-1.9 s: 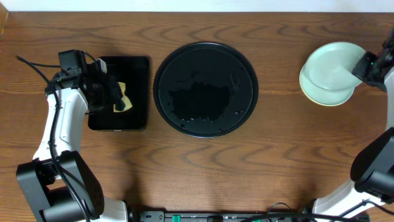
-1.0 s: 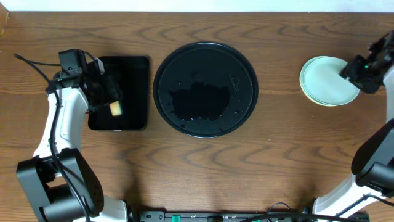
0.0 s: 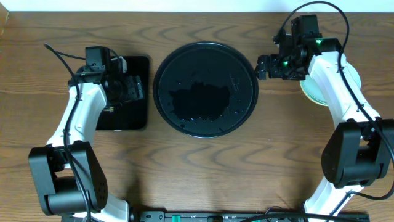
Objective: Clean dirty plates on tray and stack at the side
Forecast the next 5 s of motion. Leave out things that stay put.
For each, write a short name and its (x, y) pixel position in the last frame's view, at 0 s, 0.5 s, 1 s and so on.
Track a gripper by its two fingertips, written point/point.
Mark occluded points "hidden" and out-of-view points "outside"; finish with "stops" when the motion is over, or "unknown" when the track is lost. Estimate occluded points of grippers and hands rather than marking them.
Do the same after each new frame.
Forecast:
robot's right gripper: (256, 73)/(282, 74) (255, 73)/(282, 74) (255, 74)/(281, 74) (248, 62)/(280, 53) (299, 100)/(348, 78) (319, 139)/(375, 125) (300, 127)/(351, 118) (286, 123)/(324, 116) (287, 128)/(323, 124) (296, 124)/(331, 126) (296, 124)/(331, 126)

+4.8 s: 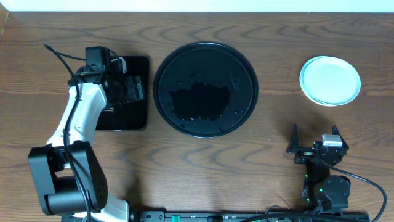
robot's left gripper: (123, 97)/(145, 92) (123, 97)/(145, 92) (119, 91)/(142, 86) (87, 85)/(121, 84) (90, 143)/(125, 144) (98, 122)/(130, 124) (94, 115)/(124, 117) (106, 124)/(131, 121) (113, 126)/(139, 126) stops

